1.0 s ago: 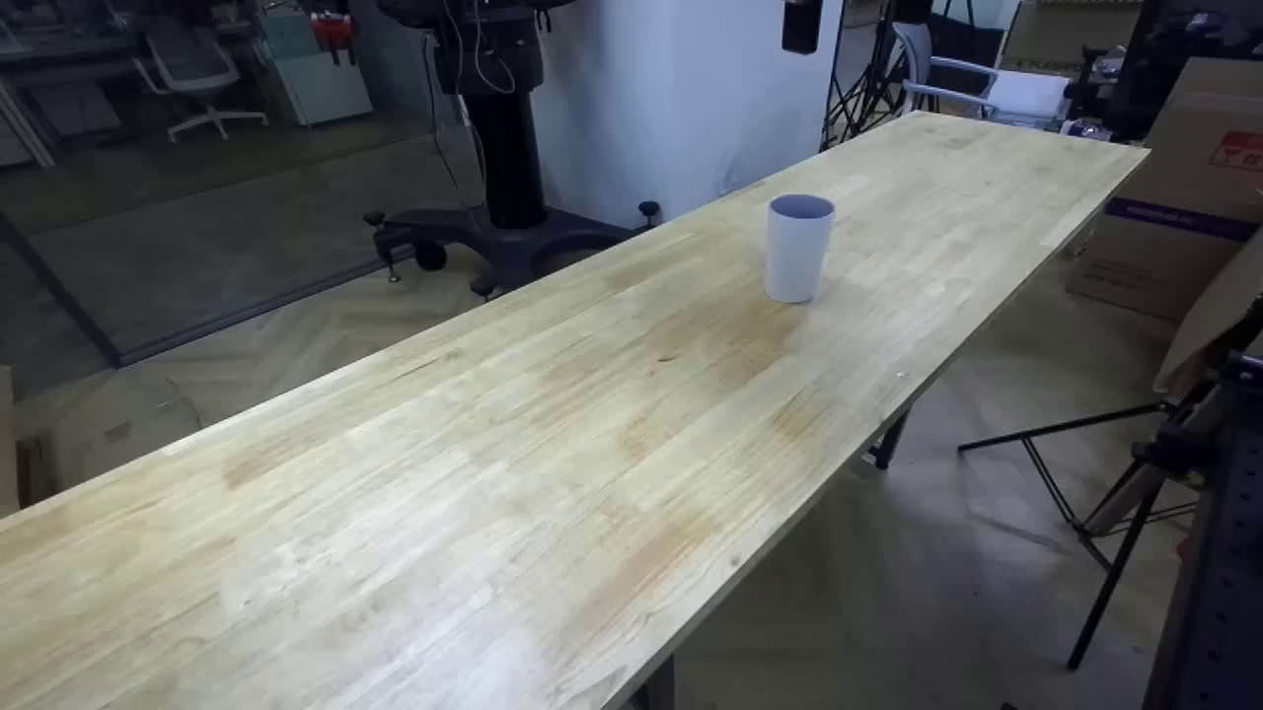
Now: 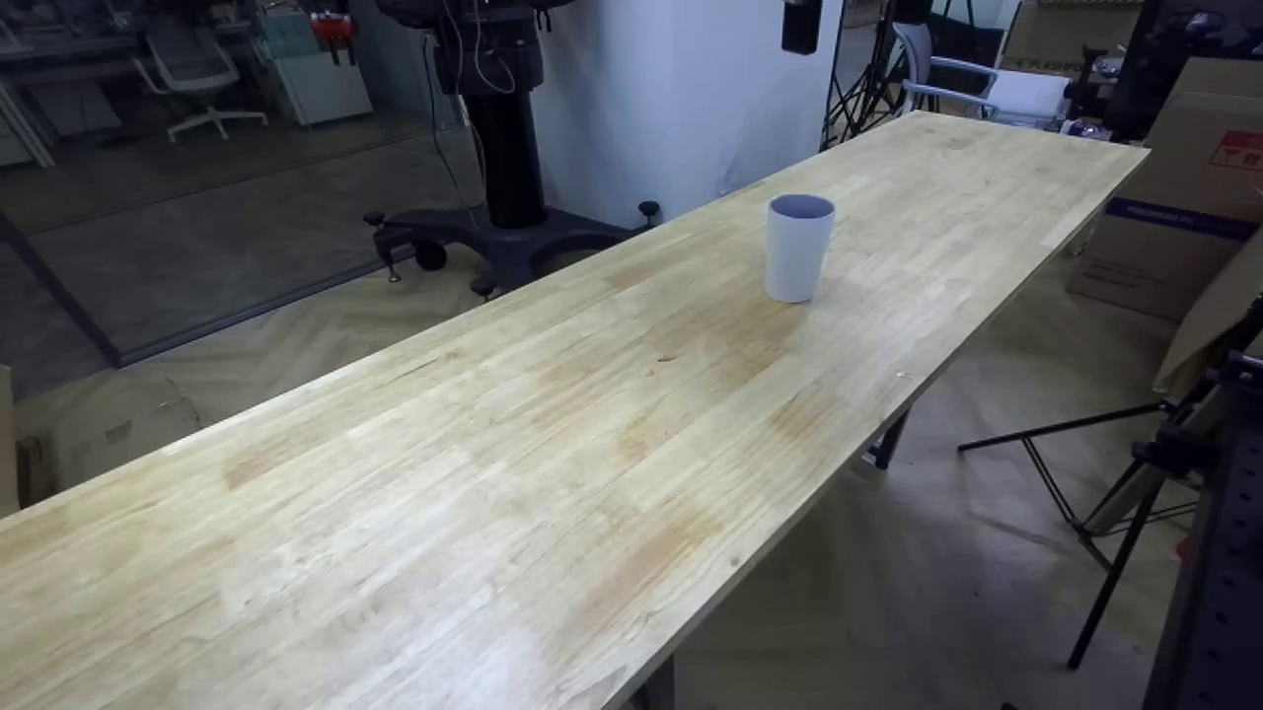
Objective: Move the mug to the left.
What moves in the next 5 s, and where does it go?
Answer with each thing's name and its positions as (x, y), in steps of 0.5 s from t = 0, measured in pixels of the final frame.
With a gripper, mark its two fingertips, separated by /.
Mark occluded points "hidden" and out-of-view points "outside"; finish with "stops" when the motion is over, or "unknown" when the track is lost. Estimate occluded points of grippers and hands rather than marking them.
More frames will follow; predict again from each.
gripper: (906, 16)/(803, 43) (905, 17)/(802, 43) (935, 14)/(875, 36) (948, 24)/(907, 46) (873, 17)/(824, 42) (816, 127)/(767, 145) (813, 139)/(766, 159) (805, 184)/(762, 205) (807, 210)/(766, 231) (792, 230)/(770, 243) (781, 236)/(777, 238)

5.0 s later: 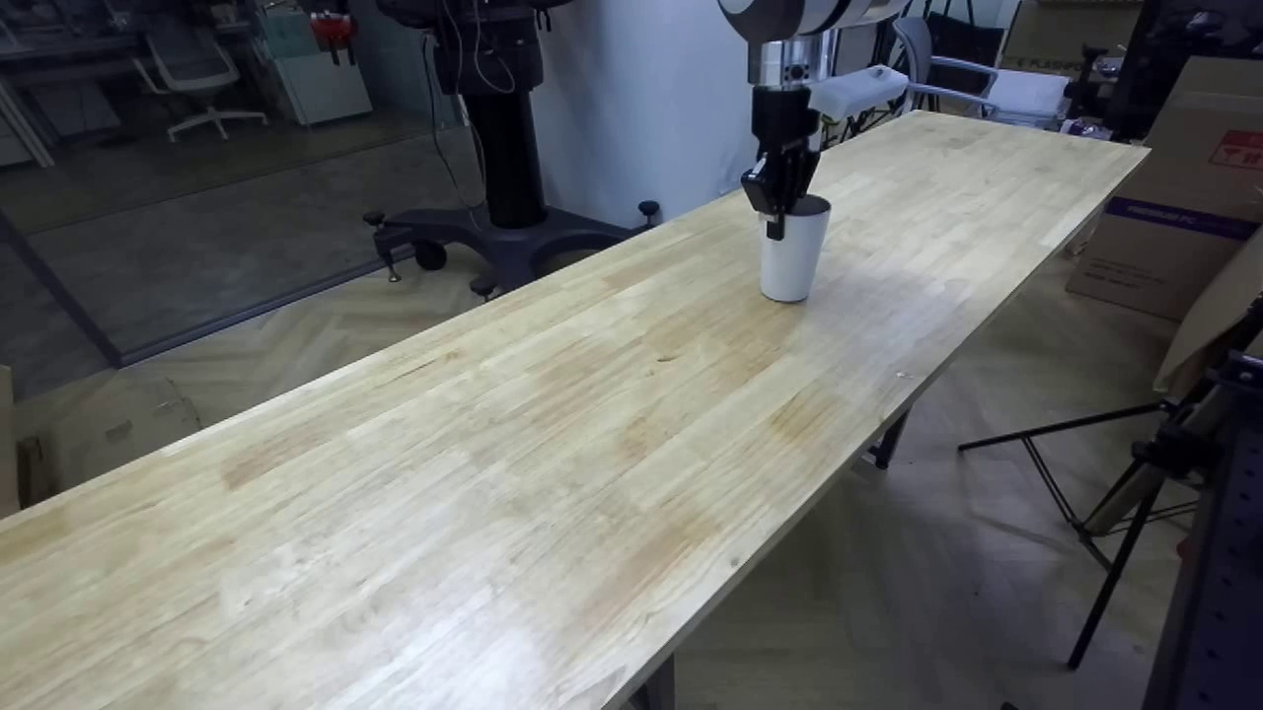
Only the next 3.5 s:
white mug: (793, 248) (786, 250) (732, 250) (714, 262) (696, 274) (688, 280) stops
gripper: (781, 236)/(777, 238) (776, 236)/(773, 238) (717, 240)/(713, 243) (669, 257)/(665, 260) (668, 267)/(663, 270) (671, 268)/(664, 272) (679, 246)/(645, 266) (683, 218)/(627, 248)

